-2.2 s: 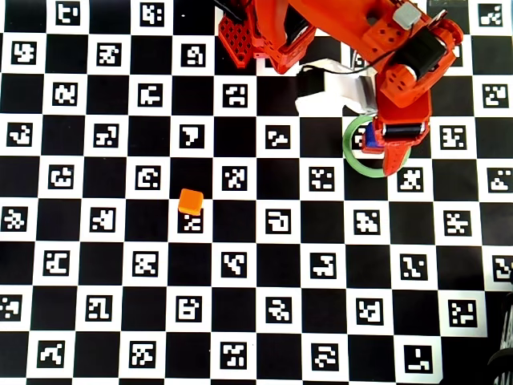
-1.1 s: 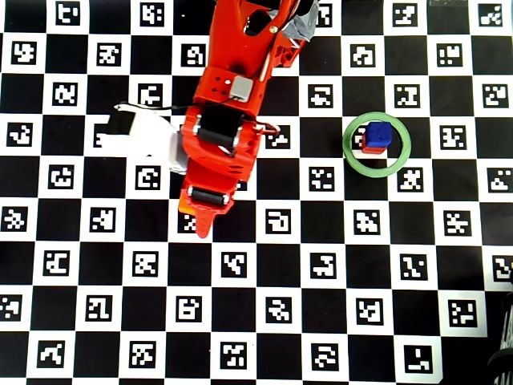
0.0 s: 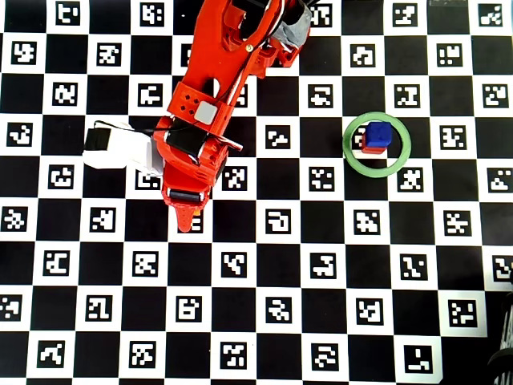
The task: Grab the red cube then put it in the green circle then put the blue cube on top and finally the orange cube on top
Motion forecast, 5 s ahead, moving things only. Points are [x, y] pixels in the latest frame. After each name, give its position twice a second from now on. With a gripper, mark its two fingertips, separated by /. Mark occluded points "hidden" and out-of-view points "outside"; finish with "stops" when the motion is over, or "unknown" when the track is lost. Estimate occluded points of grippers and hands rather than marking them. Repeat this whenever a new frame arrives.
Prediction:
red robot gripper: [184, 232]/[194, 188] [187, 234]/[195, 192] [187, 235]/[195, 193] [187, 238]/[195, 195] [185, 240]/[194, 196] [182, 240]/[194, 196] [185, 229]/[193, 196] [188, 213]/[193, 196] [187, 213]/[192, 196] [223, 205]/[228, 188] [279, 199]/[282, 181]

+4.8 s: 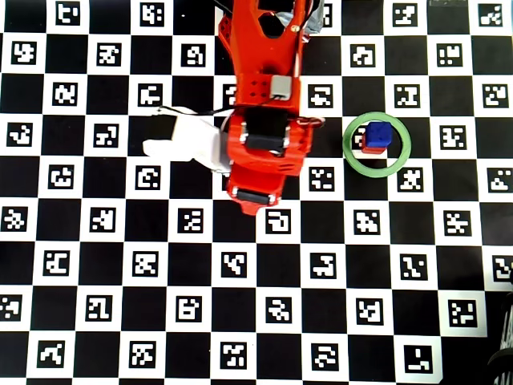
red robot gripper: [250, 202]/[254, 184] [323, 194]/[325, 176] [342, 174]/[343, 156] [361, 154]/[362, 136] [377, 141]/[377, 123] [388, 140]/[388, 121] [390, 138]/[390, 120] [389, 138]/[388, 120] [386, 139]/[385, 120] stops

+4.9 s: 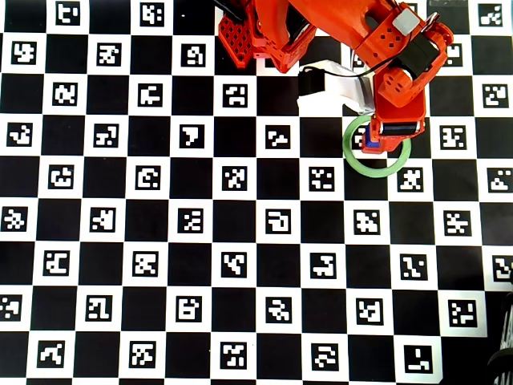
red robot gripper: [383, 140]/[382, 121] [383, 139]/[382, 121] [383, 139]/[382, 121] [383, 144]/[382, 122] [385, 159]/[382, 121] [391, 163]/[384, 116] [364, 170]/[361, 122] [311, 173]/[310, 139] [266, 174]/[262, 161] [256, 169]/[250, 165] [264, 157]/[258, 155]

